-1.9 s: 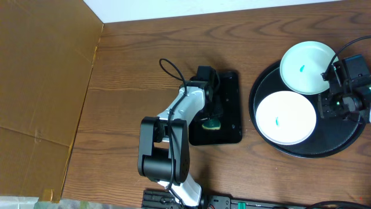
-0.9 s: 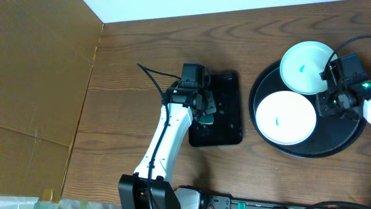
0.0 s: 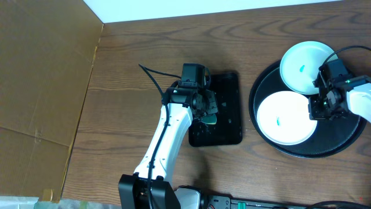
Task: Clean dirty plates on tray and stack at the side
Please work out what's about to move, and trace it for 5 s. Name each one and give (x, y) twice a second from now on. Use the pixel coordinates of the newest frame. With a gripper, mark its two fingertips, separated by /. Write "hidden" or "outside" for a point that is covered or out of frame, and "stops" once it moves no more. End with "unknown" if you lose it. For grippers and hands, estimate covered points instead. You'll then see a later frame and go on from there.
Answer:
green sponge: (209, 110) (237, 102) (264, 111) (276, 116) (275, 115) (292, 113) (271, 117) (278, 115) (284, 116) (262, 117) (237, 117)
left gripper: (203, 113)/(214, 111) (231, 102)/(241, 105) (259, 110)/(269, 113) (272, 115)/(282, 118) (271, 114)/(281, 117) (286, 111)/(294, 115) (267, 115)/(277, 119) (273, 113)/(282, 117) (279, 113)/(288, 117) (257, 115)/(267, 118) (231, 115)/(244, 116)

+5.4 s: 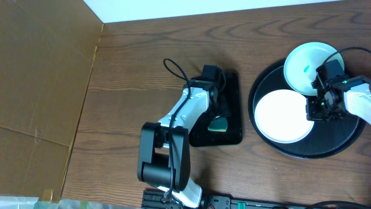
white plate: (284, 116) (288, 112) (285, 106) (254, 91) (223, 77) (218, 71) (209, 71) (210, 69) (210, 68) (211, 65) (236, 71)
left gripper: (211, 116)/(225, 114) (205, 115)/(219, 112) (201, 115)/(214, 110) stops
right gripper: (307, 113)/(310, 116) (311, 108)/(314, 110) (308, 101)/(311, 104) (276, 90)/(279, 92) (245, 78)/(248, 81) (238, 77)/(241, 80) (225, 84)/(228, 87) (225, 83)/(228, 85) (225, 82)/(228, 84) (227, 80)/(229, 82) (252, 81)/(255, 83)

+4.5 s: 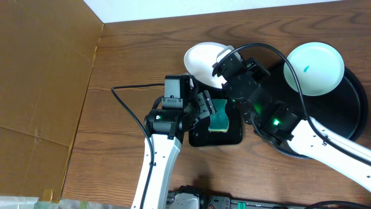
white plate: (210, 65) (234, 71) (292, 62) hidden hidden hidden hidden hidden hidden hidden hidden
right gripper: (225, 80)/(228, 82) (250, 81)/(253, 83) (317, 69)/(320, 72) outside outside outside (347, 70)/(350, 77) (334, 62)/(338, 68) (333, 62)/(337, 68) (336, 65)/(339, 69) (340, 70)/(343, 75)

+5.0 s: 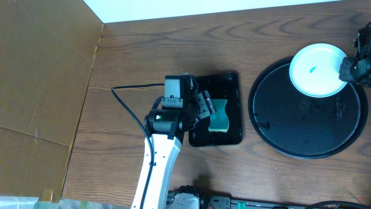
mint green plate: (319, 70) (319, 71) (310, 85) (293, 109) stops
green sponge: (219, 116) (219, 116) (219, 116) (219, 116) (219, 116) (219, 116) (218, 117) (217, 118) (216, 117) (213, 111) (213, 110)
left gripper: (201, 115)/(214, 110) (201, 115)/(214, 110) (201, 115)/(214, 110) (201, 115)/(214, 110) (202, 117)/(217, 112) (205, 119)/(222, 114) (207, 119)/(224, 115) (209, 118)/(223, 116) (209, 117)/(222, 115) (207, 113)/(219, 112) (207, 113)/(219, 111)
right gripper: (340, 70)/(343, 75) (338, 75)/(341, 78) (337, 83)/(340, 86) (317, 102)/(319, 105) (314, 95)/(320, 102) (306, 100)/(315, 108) (305, 102)/(314, 110) (310, 100)/(317, 109) (314, 100)/(318, 108) (317, 101)/(320, 108) (314, 104)/(318, 111)

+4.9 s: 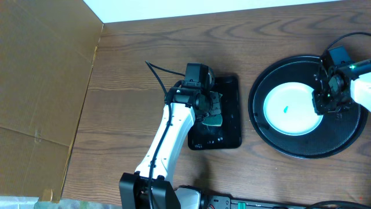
green sponge: (213, 110) (213, 110) (213, 110) (213, 110) (235, 100) (276, 105) (277, 108) (288, 103) (292, 105) (279, 106) (282, 105)
left gripper: (207, 113)/(219, 111) (207, 113)/(219, 111) (207, 113)/(219, 111) (207, 113)/(219, 111) (228, 100)/(239, 102) (270, 105)/(280, 108) (272, 107)/(282, 111) (282, 102)/(292, 106) (285, 104)/(294, 108) (274, 105)/(284, 108) (277, 104)/(287, 108)

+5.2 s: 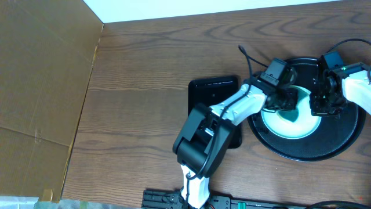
mint green plate: (291, 112) (294, 114) (294, 114) (288, 115) (287, 114) (288, 114) (289, 114) (289, 114) (290, 110) (274, 94) (241, 80)
green sponge: (289, 105) (300, 111) (301, 116) (283, 114) (268, 112) (247, 114) (225, 115) (212, 116) stops
left gripper: (285, 103)/(294, 107) (294, 109)/(304, 111) (294, 114)/(305, 116) (277, 111)/(287, 112) (264, 108)/(274, 109) (241, 110)/(253, 109) (218, 111)/(231, 109) (203, 111)/(219, 106) stops
right gripper: (311, 108)/(314, 111) (314, 109)/(317, 111) (313, 109)/(316, 112) (309, 110)/(312, 113) (308, 109)/(311, 112) (309, 109)/(312, 112) (309, 109)/(312, 112) (310, 108)/(312, 111) (311, 103)/(314, 106) (298, 90)/(301, 93) (267, 81)/(269, 84)

